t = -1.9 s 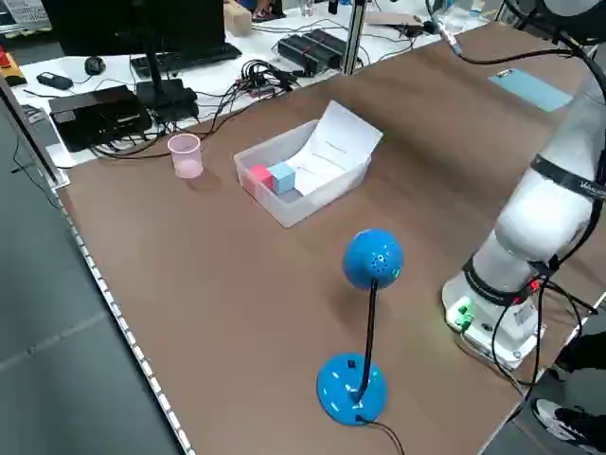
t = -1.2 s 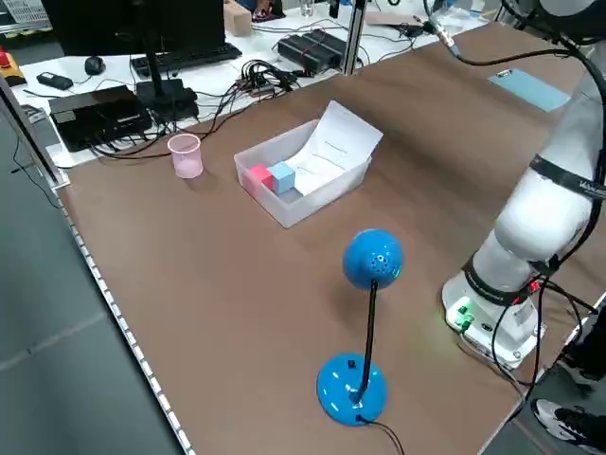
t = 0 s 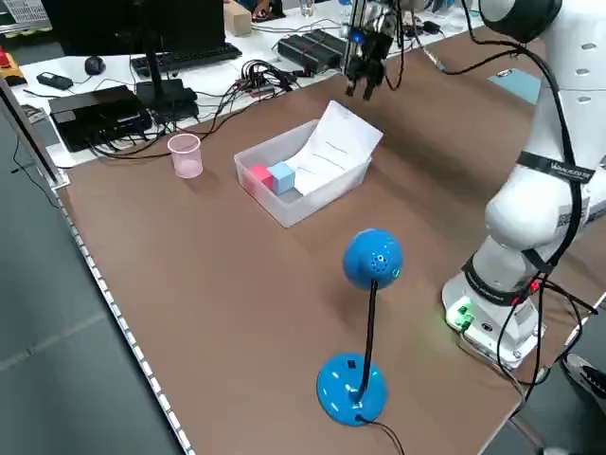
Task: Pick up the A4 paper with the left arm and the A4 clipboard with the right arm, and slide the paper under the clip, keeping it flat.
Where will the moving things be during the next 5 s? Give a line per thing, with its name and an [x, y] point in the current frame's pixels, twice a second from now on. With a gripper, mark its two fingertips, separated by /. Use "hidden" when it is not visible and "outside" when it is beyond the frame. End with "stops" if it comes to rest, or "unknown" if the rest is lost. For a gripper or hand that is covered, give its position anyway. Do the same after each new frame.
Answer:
white paper sheet: [328, 155] [328, 155] [328, 155] [328, 155] [331, 145] [338, 120] [344, 95] [354, 78] [365, 72] stops
light blue clipboard: [530, 89] [530, 89] [530, 89] [530, 89] [530, 89] [530, 89] [530, 89] [530, 89] [530, 88] [529, 82] [529, 76]
left gripper: [349, 95]/[366, 100] [347, 117]/[365, 118] [345, 132]/[362, 131] [345, 135]/[357, 133] [348, 125]/[352, 123] [352, 97]/[355, 95] [356, 70]/[359, 68] [364, 50]/[366, 47] [375, 42]/[377, 40] stops
right gripper: outside outside outside outside [504, 55]/[518, 64] [501, 61]/[514, 69] [498, 68]/[510, 74] [496, 72]/[507, 77] [497, 72]/[506, 76] stops

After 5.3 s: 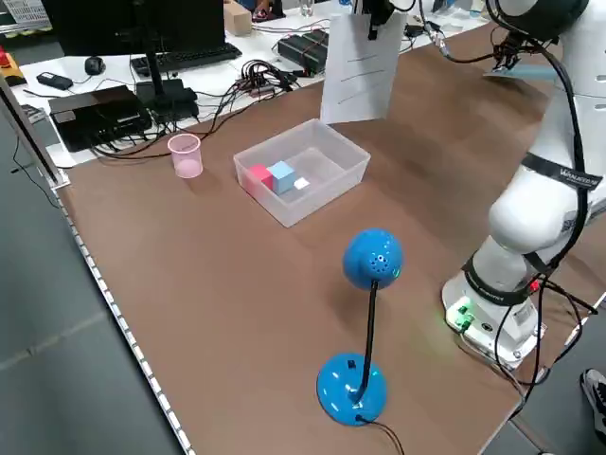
white paper sheet: [361, 68] [360, 67] [360, 66] [360, 64] [360, 64] [361, 64] [361, 64] [362, 64] [362, 64] [376, 69] [399, 77]
light blue clipboard: [528, 73] [510, 84] [491, 95] [472, 106] [461, 121] [450, 136] [445, 141] [444, 139] stops
left gripper: [371, 40]/[373, 37] [371, 39]/[373, 36] [371, 37]/[372, 34] [370, 36]/[372, 33] [371, 36]/[373, 33] [371, 36]/[373, 33] [372, 36]/[373, 33] [372, 36]/[374, 33] [373, 35]/[375, 32] [387, 40]/[389, 38] [409, 48]/[412, 47]
right gripper: [496, 69]/[503, 72] [475, 76]/[484, 80] [454, 84]/[464, 87] [433, 91]/[445, 95] [422, 103]/[436, 107] [411, 115]/[426, 119] [408, 110]/[425, 117] [411, 95]/[430, 104] [414, 80]/[435, 92] outside outside

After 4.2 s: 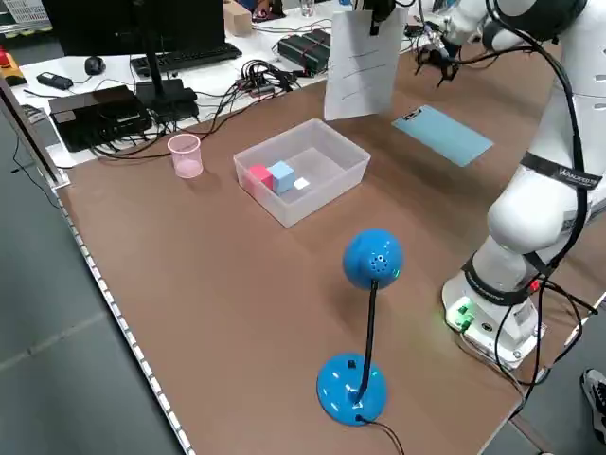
white paper sheet: [363, 64] [385, 72] [408, 81] [425, 90] [438, 100] [441, 106] [442, 111] [440, 112] stops
left gripper: [373, 35]/[375, 32] [396, 43]/[398, 41] [418, 52]/[421, 50] [437, 61]/[439, 61] [453, 72]/[455, 72] [459, 83]/[461, 83] [460, 90]/[463, 90] [457, 89]/[459, 89] [453, 88]/[455, 88] [453, 91]/[455, 91] [452, 93]/[455, 93]

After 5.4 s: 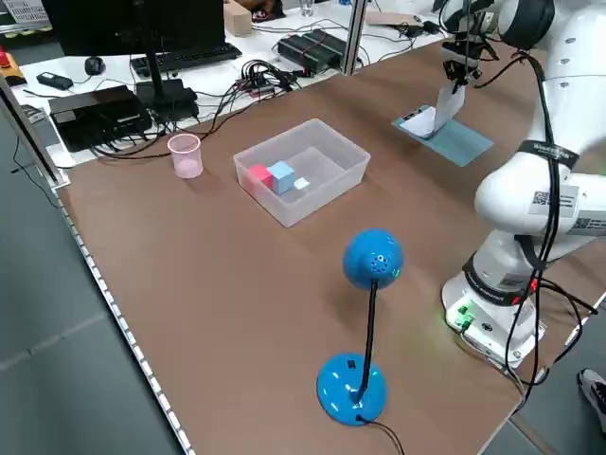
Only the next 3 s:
white paper sheet: [439, 117] [443, 123] [447, 130] [450, 136] stops
left gripper: [452, 94]/[455, 94] [455, 84]/[465, 89] [458, 75]/[474, 85] [456, 63]/[476, 78] [435, 42]/[450, 59] [399, 30]/[414, 36] [353, 23]/[369, 11]

